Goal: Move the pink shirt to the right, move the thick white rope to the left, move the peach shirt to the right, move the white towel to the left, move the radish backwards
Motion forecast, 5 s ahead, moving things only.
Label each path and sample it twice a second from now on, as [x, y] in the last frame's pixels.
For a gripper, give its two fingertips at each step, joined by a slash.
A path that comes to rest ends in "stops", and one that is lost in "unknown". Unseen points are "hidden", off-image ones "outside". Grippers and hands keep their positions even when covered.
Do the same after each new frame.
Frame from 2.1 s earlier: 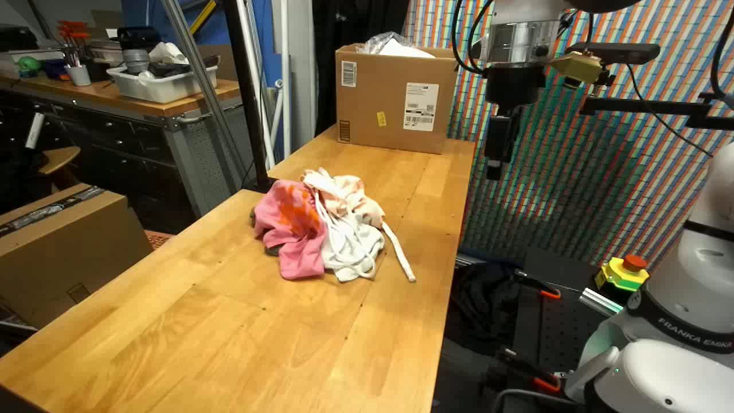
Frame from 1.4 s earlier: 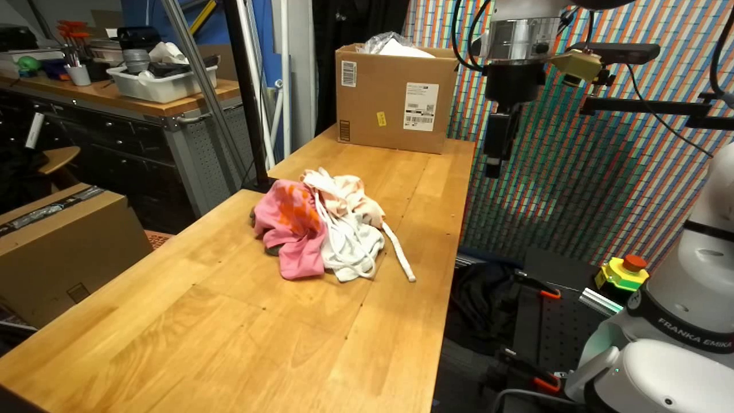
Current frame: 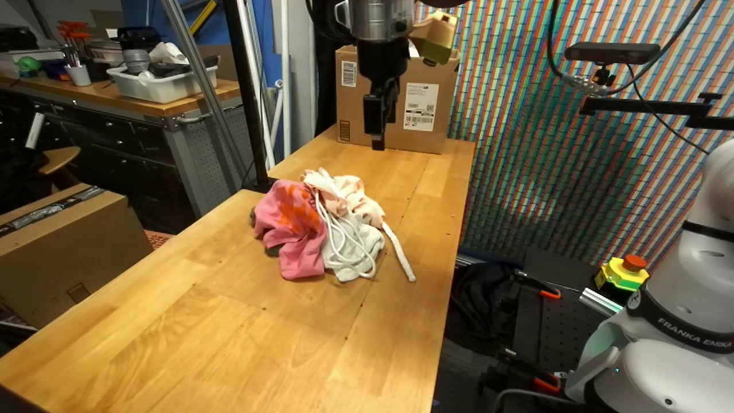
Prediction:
pink shirt: [291, 226] [291, 226] [291, 226] [291, 226] [291, 227] [291, 228] [290, 218] [289, 204] [292, 183] [307, 149] [323, 114]
gripper: [391, 121]/[381, 147] [335, 130]/[322, 156] [306, 159]/[292, 186] [297, 183]/[283, 210] [297, 190]/[284, 216] [292, 197]/[285, 213] [290, 202]/[289, 204] [287, 189]/[286, 191] [272, 139]/[271, 141] [270, 89]/[268, 91] [308, 61]/[306, 62]

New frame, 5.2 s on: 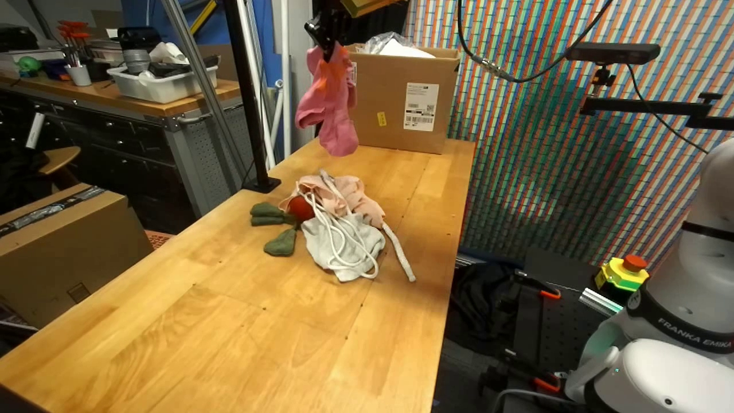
pink shirt: [329, 100] [364, 106] [398, 113] [422, 122] [425, 150] [425, 159] stops
gripper: [330, 59]/[328, 60] [383, 69]/[381, 70] [417, 84]/[415, 85] [429, 88]/[427, 89] [437, 88]/[419, 93] [411, 93]/[382, 104] [372, 114]/[342, 127] [355, 139]/[325, 153] [347, 156]/[317, 171] [338, 163]/[309, 178] [341, 162]/[313, 177]

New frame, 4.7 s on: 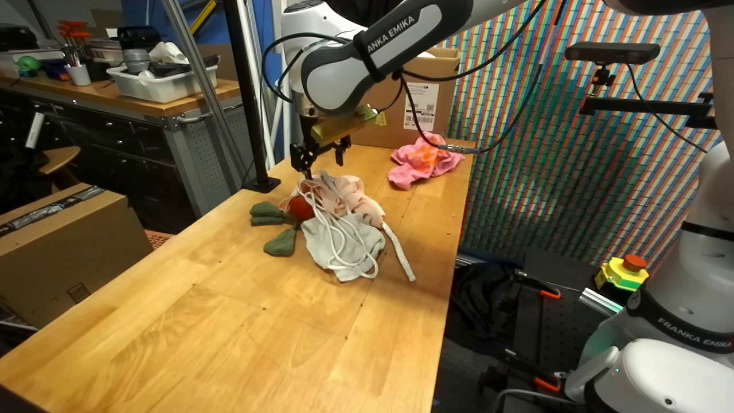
peach shirt: [343, 200] [343, 200] [343, 200] [343, 200] [343, 198] [342, 194] [339, 182] [331, 157] [311, 133] [283, 119] [253, 130]
thick white rope: [370, 219] [370, 219] [370, 219] [370, 219] [369, 217] [368, 211] [364, 196] [350, 163] [329, 133] [301, 113] [267, 118]
gripper: [338, 164]/[311, 179] [343, 161]/[316, 176] [348, 161]/[321, 176] [350, 162]/[325, 177] [345, 168]/[334, 175] [341, 167]/[338, 169] [334, 144]/[332, 146] [321, 98]/[319, 100] [306, 59]/[304, 60] [281, 26]/[277, 28] [243, 32]/[239, 33]

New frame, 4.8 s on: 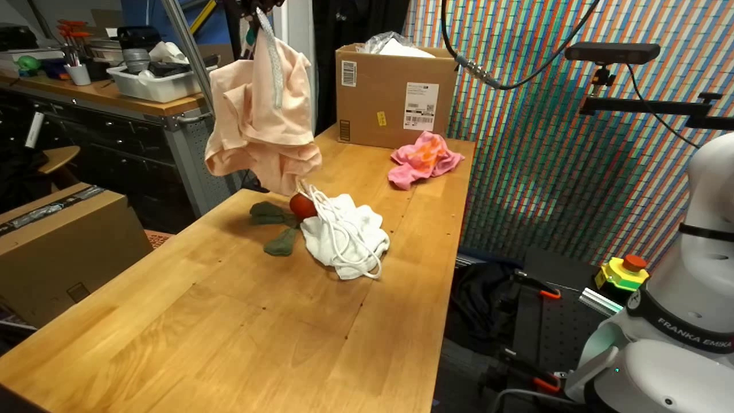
peach shirt: [263, 119] [238, 145] [201, 196] [182, 251] [193, 297] [195, 304] [196, 312] stops
thick white rope: [280, 109] [248, 130] [223, 173] [214, 218] [227, 257] [225, 273] [224, 289] [220, 297] [213, 292] stops
gripper: [258, 24]/[254, 26] [217, 48]/[212, 49] [162, 94]/[157, 97] [152, 166]/[148, 170] [195, 250]/[192, 255] [222, 295]/[220, 300] [207, 318]/[204, 324] [213, 282]/[198, 300] [194, 241]/[145, 286] [207, 213]/[153, 256] [244, 222]/[201, 261]

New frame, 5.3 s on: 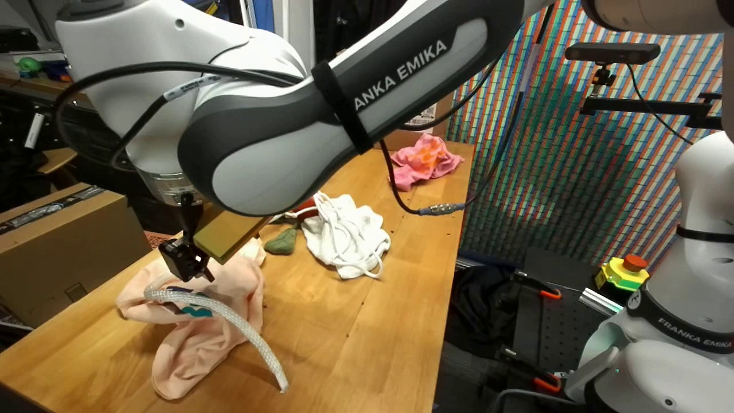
peach shirt: [197, 312] [196, 312] [197, 313] [202, 305] [204, 285] [205, 263] [206, 242] [187, 196] [156, 157] [200, 140] [256, 127]
thick white rope: [212, 291] [213, 296] [212, 319] [227, 316] [223, 304] [215, 289] [207, 275] [200, 274] [198, 280] stops
gripper: [251, 234]/[210, 273] [257, 255]/[217, 296] [268, 267]/[235, 306] [263, 279]/[249, 296] [255, 289]/[254, 291] [234, 266]/[233, 268] [196, 182]/[194, 184] [157, 96]/[154, 97] [134, 45]/[130, 45] [214, 39]/[211, 40] [281, 36]/[279, 37]

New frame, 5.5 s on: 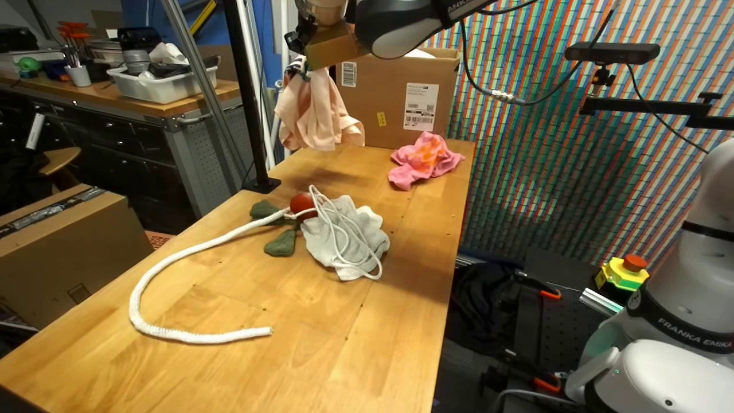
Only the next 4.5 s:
peach shirt: [315, 112] [324, 119] [329, 129] [331, 142] [331, 144] stops
gripper: [314, 54]/[312, 55] [322, 69]/[320, 70] [326, 74]/[324, 74] [334, 79]/[322, 82] [328, 90]/[301, 103] [325, 118]/[299, 140] [336, 147]/[313, 172] [353, 176]/[331, 202] [379, 196]/[362, 222] [377, 204]/[369, 231]

